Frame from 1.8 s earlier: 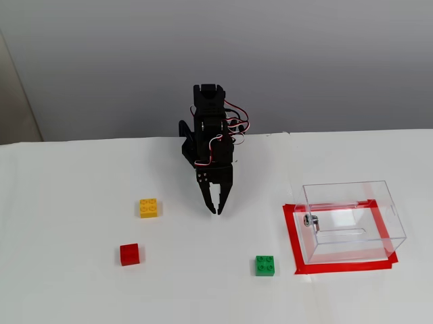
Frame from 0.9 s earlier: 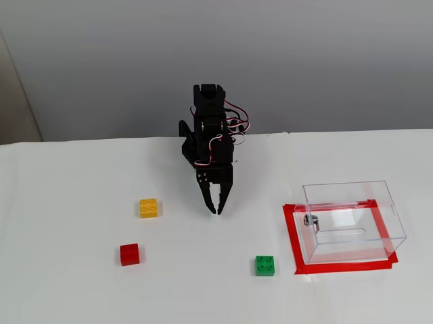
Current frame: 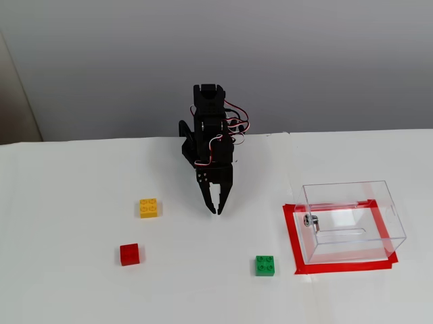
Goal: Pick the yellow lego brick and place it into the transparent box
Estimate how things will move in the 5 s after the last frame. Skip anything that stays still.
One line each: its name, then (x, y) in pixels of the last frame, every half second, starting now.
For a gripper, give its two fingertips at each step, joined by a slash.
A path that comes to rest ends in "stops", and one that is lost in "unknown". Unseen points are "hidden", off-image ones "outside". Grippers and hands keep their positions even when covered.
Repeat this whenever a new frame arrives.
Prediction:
black robot gripper: (214, 213)/(219, 214) (214, 213)/(219, 214) (211, 206)/(216, 206) (208, 198)/(213, 199) (179, 187)/(183, 190) (156, 188)/(158, 191) (136, 194)/(138, 197) (127, 201)/(128, 205) (132, 201)/(133, 206) (134, 197)/(135, 207) (131, 195)/(134, 212)

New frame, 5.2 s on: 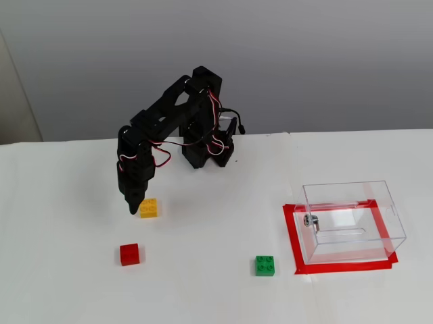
yellow lego brick: (148, 208) (148, 208) (148, 208) (148, 208) (150, 210) (165, 208) (229, 200) (291, 185) (332, 183) (345, 192) (338, 205)
black robot gripper: (131, 196)/(133, 214) (135, 200)/(139, 219) (140, 201)/(145, 218) (141, 204)/(147, 220) (144, 208)/(149, 220) (157, 206)/(168, 217) (218, 201)/(240, 205) (280, 193)/(303, 185) (323, 194)/(342, 180) (335, 203)/(354, 189) (330, 207)/(353, 193)

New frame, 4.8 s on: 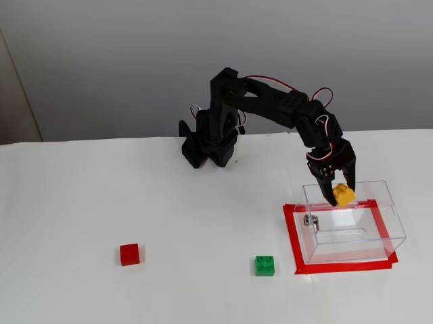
yellow lego brick: (344, 195) (329, 220) (340, 219) stops
black robot gripper: (334, 205)/(353, 192) (325, 211)/(353, 194) (325, 211)/(353, 194) (335, 207)/(350, 196) (319, 197)/(325, 196) (244, 203)/(248, 204) (218, 207)/(223, 209) (215, 209)/(219, 210) (216, 212)/(220, 213) stops

